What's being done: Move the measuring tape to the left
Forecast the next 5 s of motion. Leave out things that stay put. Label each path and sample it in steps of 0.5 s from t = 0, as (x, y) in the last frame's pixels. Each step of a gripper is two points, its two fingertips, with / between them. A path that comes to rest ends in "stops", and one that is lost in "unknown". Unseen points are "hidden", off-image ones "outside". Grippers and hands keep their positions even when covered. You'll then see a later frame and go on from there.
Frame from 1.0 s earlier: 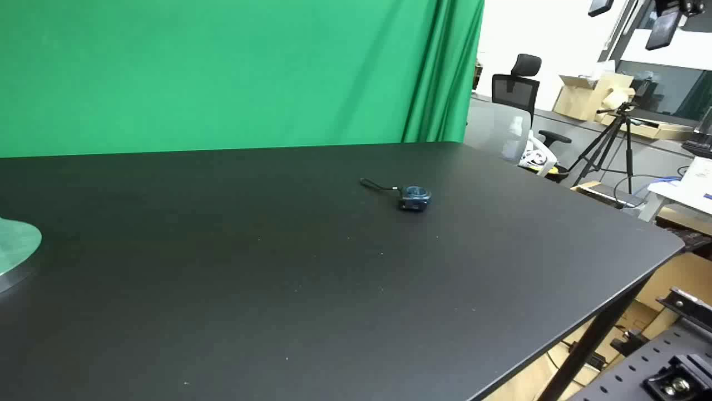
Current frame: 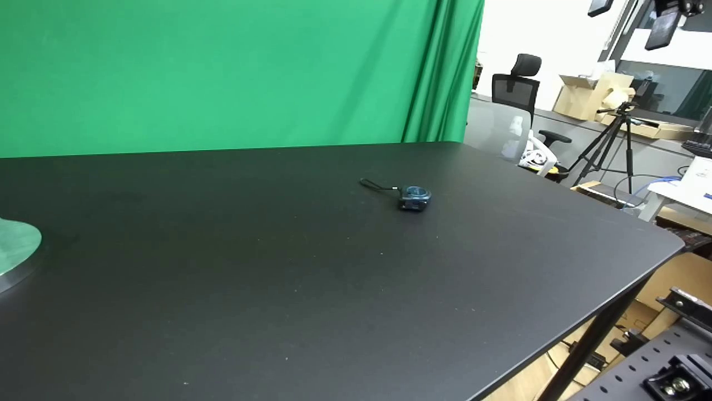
black robot gripper: (595, 13)/(655, 47) (594, 14)/(654, 48) (567, 40)/(623, 66) (498, 114)/(544, 122) (467, 156)/(510, 158) (447, 156)/(489, 158) (424, 168)/(464, 169) (402, 180)/(442, 180) (401, 186)/(441, 185) (401, 192)/(440, 191) (398, 196)/(435, 195)

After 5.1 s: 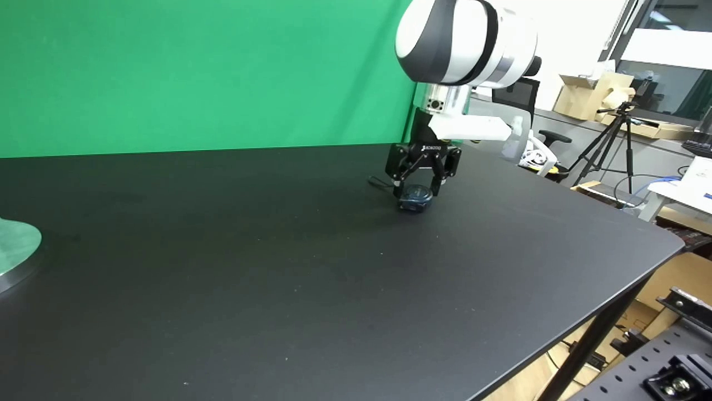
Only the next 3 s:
blue measuring tape: (414, 197) (412, 195) (408, 195) (382, 199) (360, 203) (360, 212) (359, 212)
black robot gripper: (397, 196)/(434, 195) (399, 193)/(428, 192) (395, 193)/(424, 192) (368, 196)/(398, 195) (344, 201)/(375, 199) (341, 208)/(376, 204) (332, 198)/(376, 192)

